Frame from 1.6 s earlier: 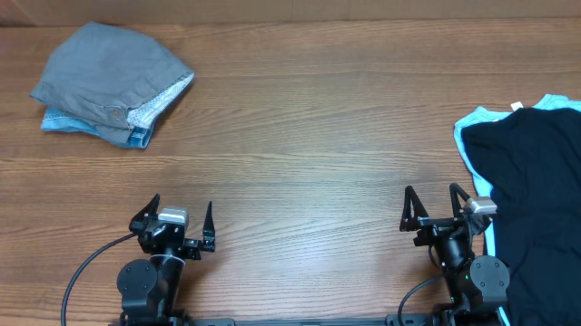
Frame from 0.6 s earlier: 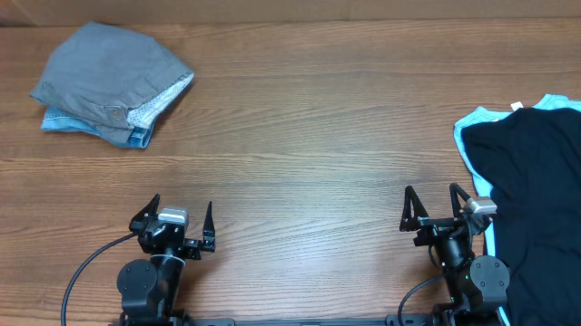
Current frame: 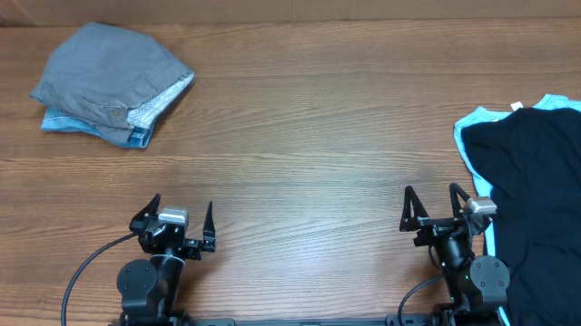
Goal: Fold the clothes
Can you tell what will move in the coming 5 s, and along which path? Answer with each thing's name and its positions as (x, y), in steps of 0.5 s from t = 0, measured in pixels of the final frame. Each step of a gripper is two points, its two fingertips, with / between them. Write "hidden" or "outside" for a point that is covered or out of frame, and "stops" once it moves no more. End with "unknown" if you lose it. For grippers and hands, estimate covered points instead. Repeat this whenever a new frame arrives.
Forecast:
robot's left gripper: (159, 197)/(208, 202) (172, 192)/(220, 204) (159, 179)/(211, 190) (164, 149)/(212, 149) (183, 145)/(225, 144) (187, 145)/(228, 144) stops
robot's right gripper: (407, 189)/(450, 186) (395, 194)/(436, 183) (396, 199)/(437, 192) (388, 147)/(430, 153) (480, 120)/(513, 151) (495, 147)/(519, 177) (495, 160)/(519, 188) (518, 153)/(536, 186) (509, 159)/(518, 176) (528, 150)/(529, 152) (480, 126)/(503, 146)

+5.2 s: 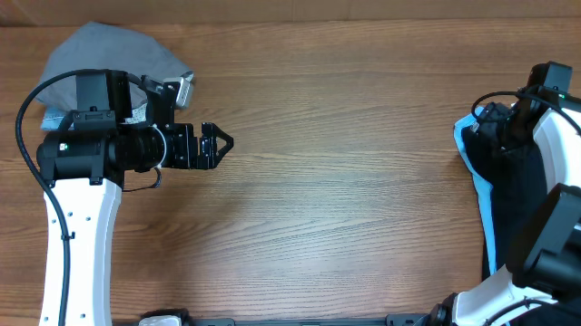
black t-shirt: (537, 208) (537, 208) (537, 208) (537, 208) (539, 197) (530, 186) (440, 190) (386, 192) stops
robot's left gripper: (188, 141)/(229, 141) (186, 137)/(228, 137) (186, 136)/(228, 137) (187, 140)/(228, 140) (187, 140)/(228, 140) (185, 139)/(227, 139) (130, 104)/(187, 106) (156, 100)/(211, 105) (260, 99)/(293, 110) (285, 104)/(309, 113) (295, 113)/(297, 114)
robot's right gripper: (474, 130)/(501, 149) (466, 136)/(491, 151) (465, 133)/(486, 150) (470, 149)/(471, 150) (502, 116)/(502, 116) (467, 78)/(467, 78) (268, 126)/(290, 121) (335, 79)/(370, 82) (414, 67)/(453, 77) (412, 82)/(451, 92) (414, 86)/(454, 96)

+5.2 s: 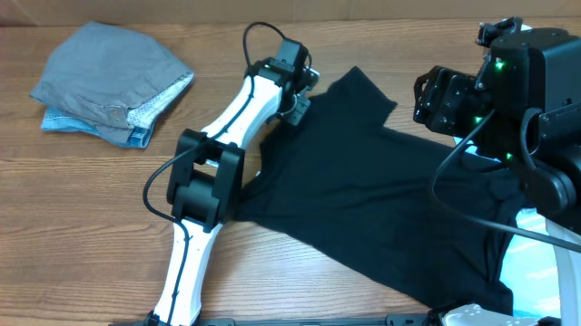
black t-shirt: (383, 190) (345, 177) (306, 164) (299, 161) (299, 161) (301, 158) (310, 145) stops
robot's left gripper: (286, 110)/(286, 110) (180, 74)/(192, 74) (173, 42)/(209, 43) (153, 17)/(198, 20) (131, 10)/(185, 18) (132, 10)/(187, 18) (129, 9)/(189, 18) (98, 32)/(171, 39) (145, 96)/(200, 99) (228, 103)/(259, 112) (237, 117)/(261, 126)
robot's right gripper: (418, 87)/(459, 97) (407, 92)/(448, 103) (436, 95)/(471, 109) (413, 117)/(435, 125) (419, 107)/(435, 116) (426, 105)/(426, 105) (429, 47)/(460, 60) (470, 36)/(511, 55) (467, 74)/(511, 99) (432, 129)/(468, 150) (429, 136)/(464, 157)

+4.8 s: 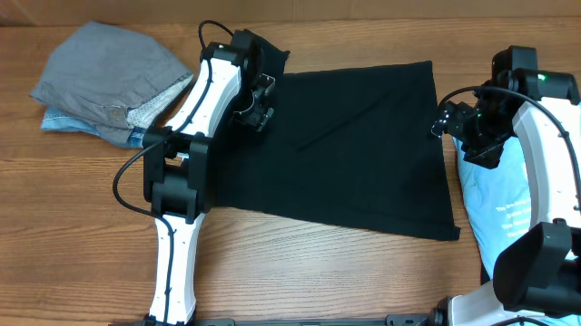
black t-shirt: (312, 142) (312, 142) (312, 142) (312, 142) (312, 140) (310, 133) (308, 140) (301, 147) (298, 151) stops
robot's left gripper: (235, 119)/(261, 130) (245, 119)/(262, 126) (245, 118)/(264, 126) (254, 133)/(254, 133) (237, 109)/(237, 109) (217, 97)/(217, 97) (221, 205)/(221, 205) (219, 255)/(223, 256) (199, 249)/(230, 249) (198, 212)/(226, 206) (180, 209)/(207, 200)
robot's right gripper: (429, 137)/(464, 158) (429, 136)/(464, 156) (429, 135)/(464, 156) (429, 135)/(464, 155) (458, 137)/(487, 160) (476, 137)/(505, 164) (475, 134)/(506, 164) (464, 150)/(493, 178) (462, 150)/(492, 179) (439, 185)/(459, 206) (430, 201)/(431, 202)

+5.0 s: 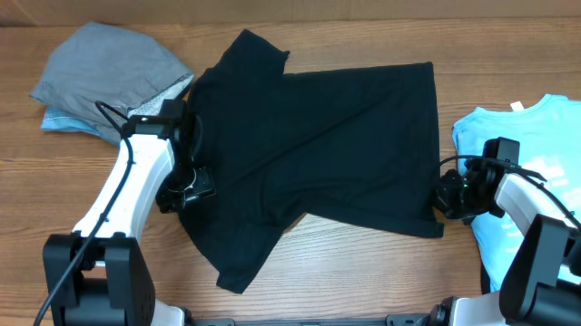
black t-shirt: (298, 151) (310, 158) (295, 160) (284, 161) (284, 161) (287, 159) (296, 158) (298, 158) (298, 158) (294, 156) (289, 151)
robot's left gripper: (180, 209)/(207, 200) (180, 199)/(210, 191) (183, 188)/(184, 188) (146, 148)/(152, 146) (156, 104)/(170, 101) (186, 109)/(203, 109) (180, 110)/(202, 110) (184, 135)/(201, 134) (207, 152)/(207, 152) (202, 128)/(202, 128) (193, 120)/(196, 120)
robot's right gripper: (430, 201)/(431, 202) (454, 198)/(466, 212) (457, 168)/(473, 185) (440, 151)/(460, 168) (408, 138)/(414, 142) (410, 118)/(411, 119) (425, 107)/(433, 116) (457, 69)/(471, 80) (447, 77)/(462, 89) (435, 79)/(451, 90) (439, 98)/(459, 112)

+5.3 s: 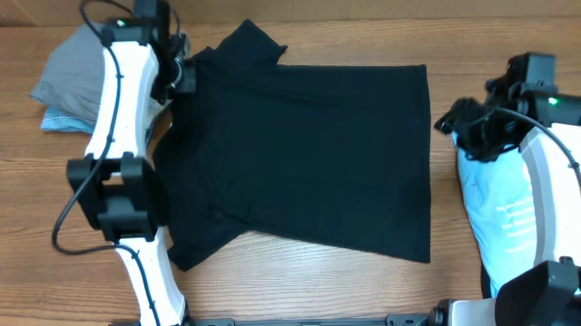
robot's left gripper: (182, 95)/(188, 95) (136, 105)/(152, 103) (162, 187)/(188, 181) (214, 207)/(215, 207) (247, 239)/(248, 239) (205, 203)/(233, 203) (231, 227)/(231, 227) (214, 222)/(241, 224) (207, 210)/(231, 210) (229, 237)/(229, 237) (243, 256)/(246, 256)
robot's right gripper: (435, 127)/(457, 144) (423, 144)/(445, 160) (422, 147)/(445, 163) stops

